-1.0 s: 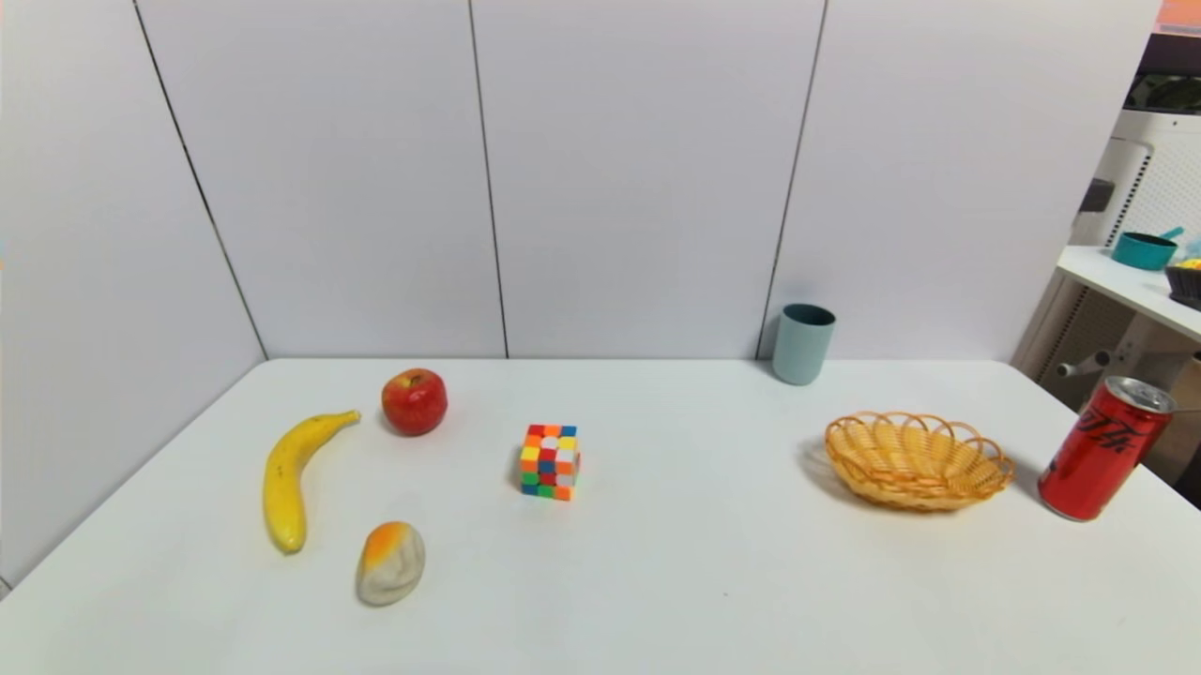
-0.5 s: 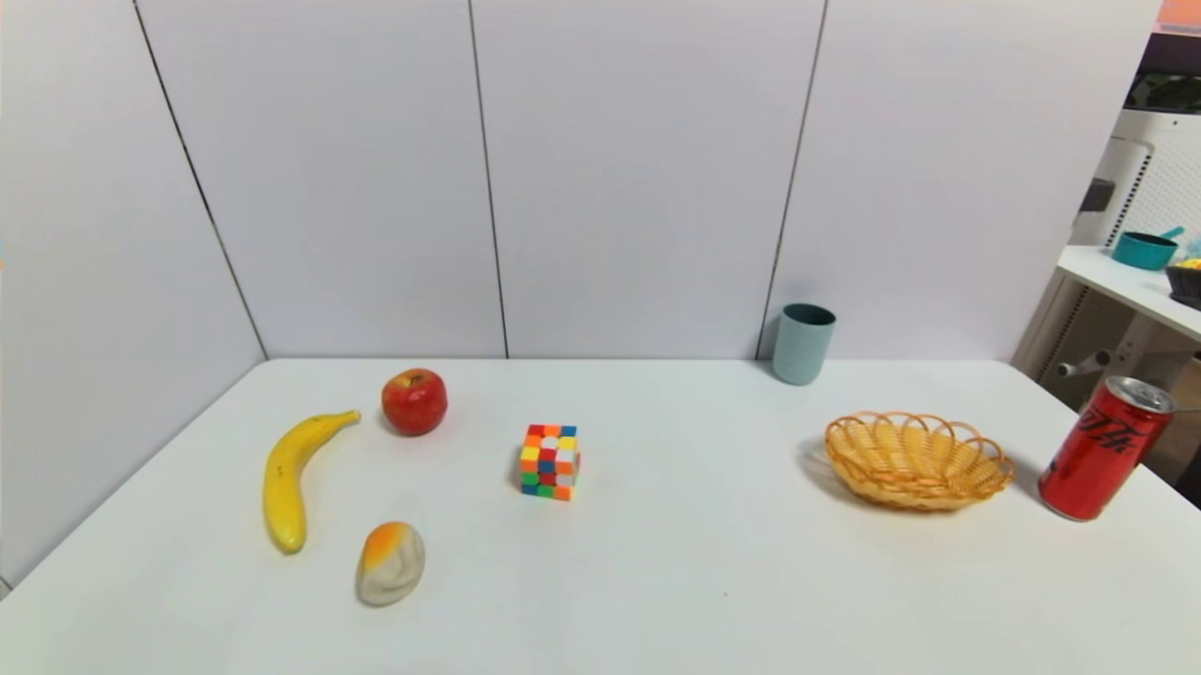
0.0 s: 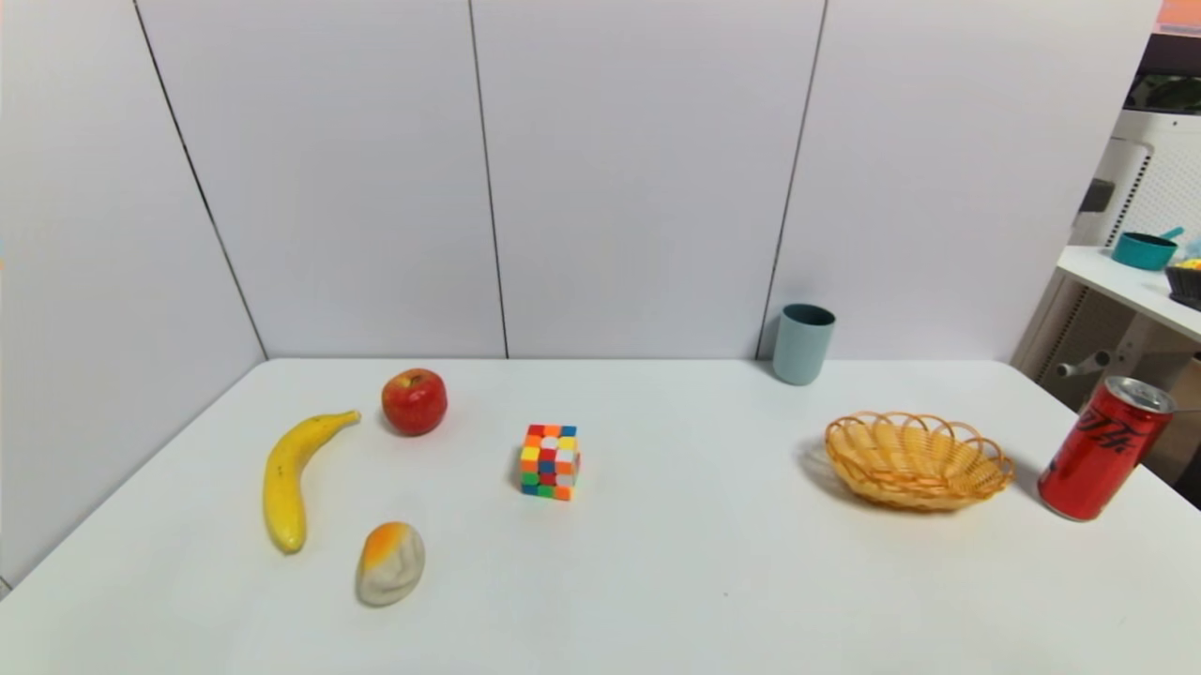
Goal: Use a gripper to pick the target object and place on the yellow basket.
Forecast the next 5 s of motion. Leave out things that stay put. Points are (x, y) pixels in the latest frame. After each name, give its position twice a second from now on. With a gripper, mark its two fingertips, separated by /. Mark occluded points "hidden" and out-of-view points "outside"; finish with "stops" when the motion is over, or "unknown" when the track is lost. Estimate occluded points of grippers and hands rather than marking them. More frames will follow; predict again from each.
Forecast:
blue-gray cup: (803, 343) (803, 343) (803, 343) (803, 343) (803, 343) (803, 343) (803, 343) (803, 343) (803, 337) (811, 328) (880, 310)
robot's right gripper: outside outside (950, 146)/(1059, 127) (807, 255)/(880, 240) (789, 309)/(857, 305) (782, 326)/(846, 322) (776, 342)/(838, 338) (773, 338)/(833, 335) (780, 337)/(818, 334) (789, 325)/(827, 323) (854, 300)/(899, 298)

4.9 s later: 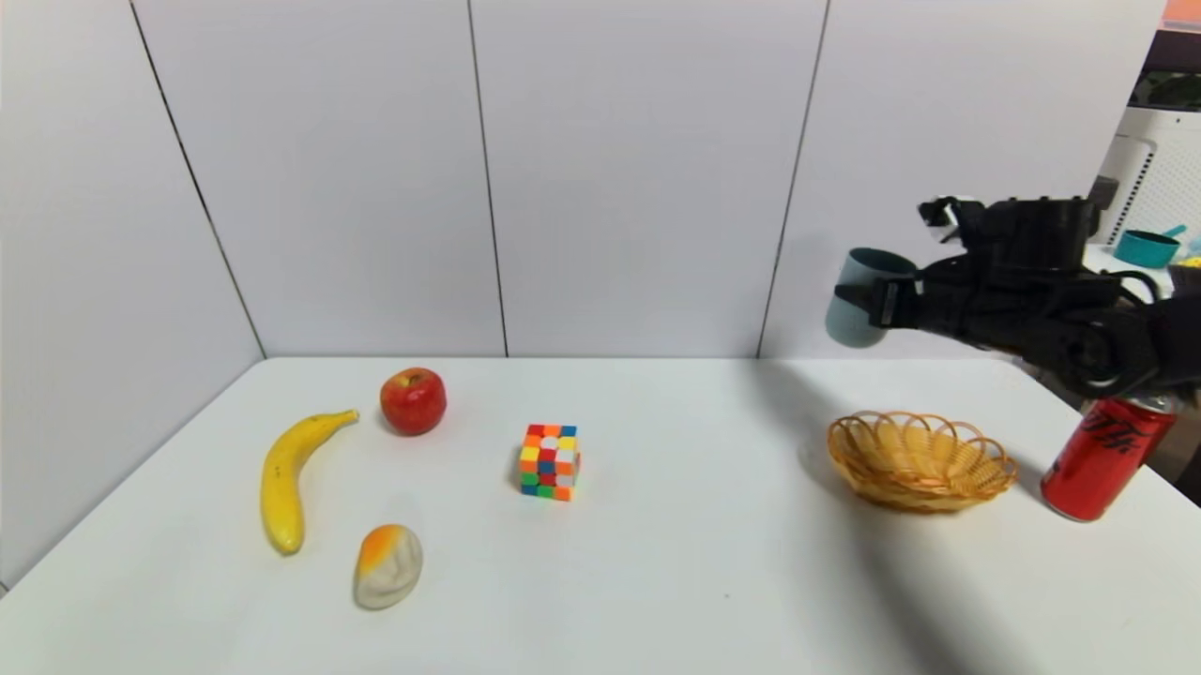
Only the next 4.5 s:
blue-gray cup: (869, 296) (955, 396) (956, 409) (950, 415) (946, 425) (946, 452) (941, 438) stops
robot's right gripper: (843, 295)/(887, 293) (925, 394)/(976, 390) (948, 397)/(1001, 395) (929, 410)/(980, 407) (912, 421)/(965, 415) (912, 414)/(981, 408) (961, 399)/(1046, 385) (1101, 525)/(1189, 469) outside outside

